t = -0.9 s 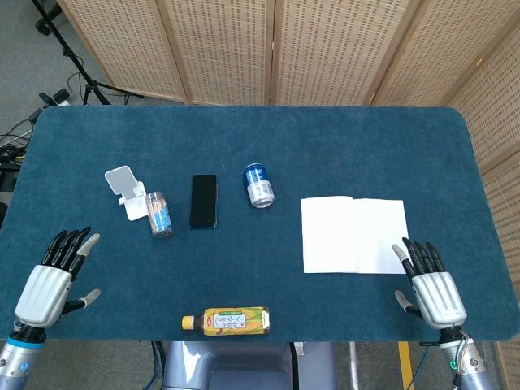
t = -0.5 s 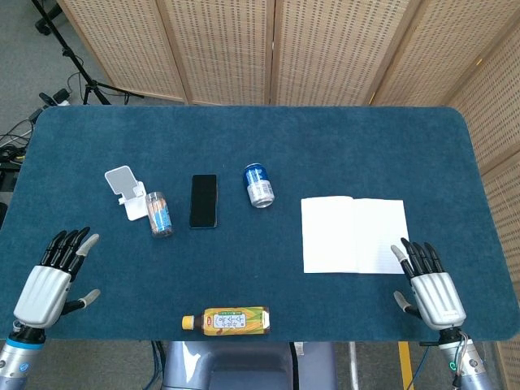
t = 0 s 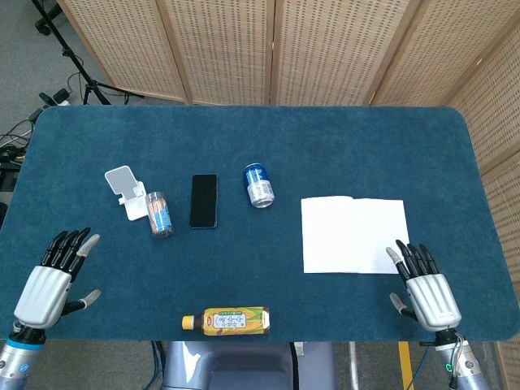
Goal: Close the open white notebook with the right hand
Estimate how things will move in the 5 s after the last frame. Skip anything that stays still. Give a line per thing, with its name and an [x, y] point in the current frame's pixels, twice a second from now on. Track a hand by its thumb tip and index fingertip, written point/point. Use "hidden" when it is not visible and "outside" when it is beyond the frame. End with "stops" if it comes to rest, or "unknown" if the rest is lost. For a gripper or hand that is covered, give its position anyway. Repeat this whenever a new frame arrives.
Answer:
right robot hand: [392, 295]/[388, 249] [375, 292]/[369, 245] [345, 289]/[339, 244] [334, 282]/[329, 237] [330, 279]/[326, 234] [328, 276]/[324, 232] [328, 275]/[324, 232] [327, 274]/[324, 231] [327, 273]/[324, 230] [329, 269]/[326, 228] [334, 261]/[333, 224]

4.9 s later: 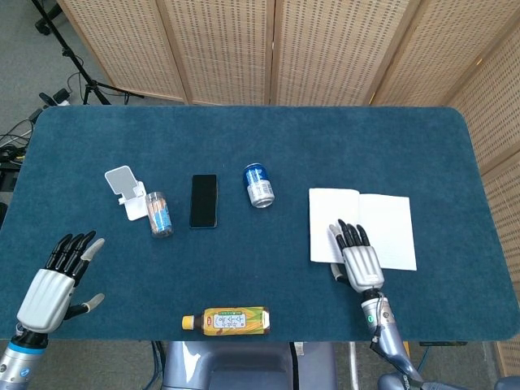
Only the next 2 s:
white notebook: [362, 228] [369, 225] [377, 223] [385, 222] [387, 220]
right robot hand: [332, 262]/[331, 225] [341, 255]/[341, 218] [351, 249]/[355, 212] [364, 247]/[375, 208] [373, 246]/[387, 206]

